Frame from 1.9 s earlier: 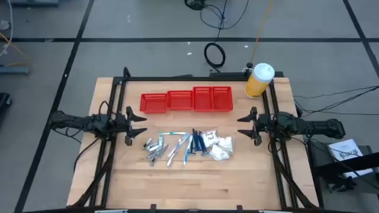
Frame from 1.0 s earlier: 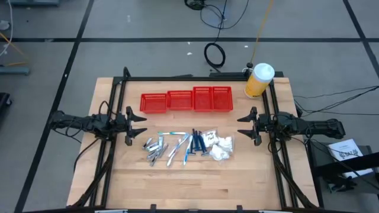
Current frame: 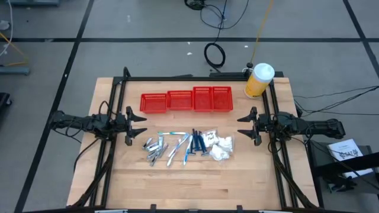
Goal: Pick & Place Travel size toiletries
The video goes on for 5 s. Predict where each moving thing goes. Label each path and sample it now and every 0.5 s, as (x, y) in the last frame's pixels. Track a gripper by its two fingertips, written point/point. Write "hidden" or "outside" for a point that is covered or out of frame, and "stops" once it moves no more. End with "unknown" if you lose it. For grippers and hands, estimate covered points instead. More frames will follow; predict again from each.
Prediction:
robot's right gripper: (237, 131)/(236, 122) (237, 131)/(236, 122) (237, 131)/(236, 122) (237, 131)/(236, 122) (237, 131)/(236, 122) (237, 131)/(236, 122) (237, 131)/(236, 122) (237, 131)/(236, 122) (237, 131)/(236, 122) (237, 131)/(236, 122) (238, 117)/(240, 109)

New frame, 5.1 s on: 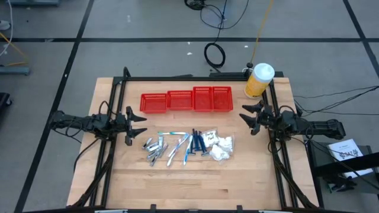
bag of cotton balls: (226, 144) (226, 144) (226, 144) (226, 144) (226, 144) (226, 144) (226, 144) (223, 135) (226, 103) (227, 97) (224, 98)
robot's right gripper: (239, 115)/(241, 108) (242, 113)/(243, 105) (240, 119)/(240, 111) (233, 133)/(236, 126) (234, 139)/(237, 135) (230, 142)/(234, 138) (230, 141)/(231, 141) (225, 132)/(225, 132) (230, 104)/(230, 104) (229, 97)/(229, 97) (223, 97)/(225, 95)

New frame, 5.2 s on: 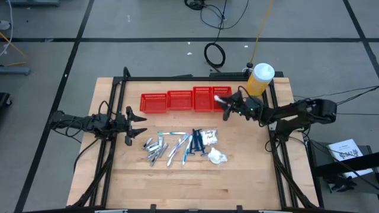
robot's right gripper: (215, 101)/(217, 98) (215, 112)/(216, 109) (225, 98)/(227, 95) (235, 89)/(237, 87) (225, 96)/(227, 94) (220, 102)/(222, 99) (220, 102)/(222, 99) (214, 140)/(214, 133) (212, 139)/(213, 133) (212, 136)/(212, 136) (211, 137)/(212, 132)

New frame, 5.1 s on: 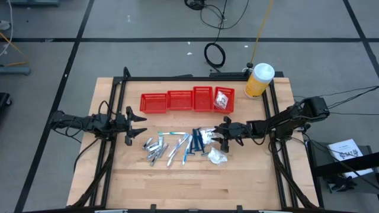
labeled bag of cotton pads: (208, 136) (208, 136) (209, 135) (221, 97) stops
robot's right gripper: (211, 138)/(212, 132) (212, 137)/(212, 134) (210, 135)/(210, 135) (223, 98)/(223, 98) (225, 101)/(225, 101) (223, 99)/(224, 98) (220, 99)/(222, 96) (219, 98)/(221, 95) (220, 141)/(219, 136) (219, 161)/(219, 153) (218, 159)/(218, 155)

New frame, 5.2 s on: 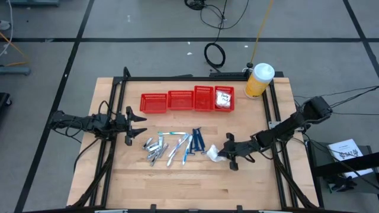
bag of cotton balls: (216, 154) (221, 119) (225, 99) (224, 100) stops
robot's right gripper: (217, 155)/(217, 154) (217, 129)/(217, 129) (226, 99)/(226, 99) (225, 101)/(226, 100) (226, 101)/(227, 99) (222, 102)/(226, 97) (224, 96)/(227, 93) (223, 98)/(224, 97) (220, 107)/(220, 106) (232, 124)/(232, 124) (233, 128)/(233, 128)

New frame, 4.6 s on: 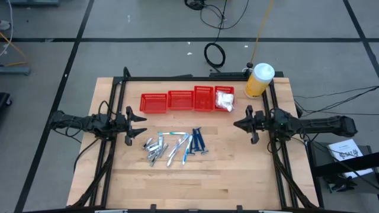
teal and white toothbrush: (172, 133) (172, 133) (172, 133) (172, 133) (172, 133) (172, 133) (174, 131) (178, 123) (176, 121) stops
robot's left gripper: (148, 120)/(148, 129) (147, 119)/(147, 128) (147, 116)/(147, 123) (160, 123)/(162, 131) (172, 125)/(174, 132) (172, 130)/(174, 136) (175, 132)/(175, 132) (183, 122)/(183, 122) (178, 118)/(178, 118) stops
robot's right gripper: (233, 124)/(233, 124) (233, 131)/(233, 131) (233, 126)/(233, 126) (233, 126)/(233, 126) (233, 126)/(233, 126) (233, 126)/(233, 126) (233, 126)/(233, 126) (233, 126)/(233, 126) (236, 114)/(236, 114) (238, 103)/(238, 103) (228, 112)/(228, 112)

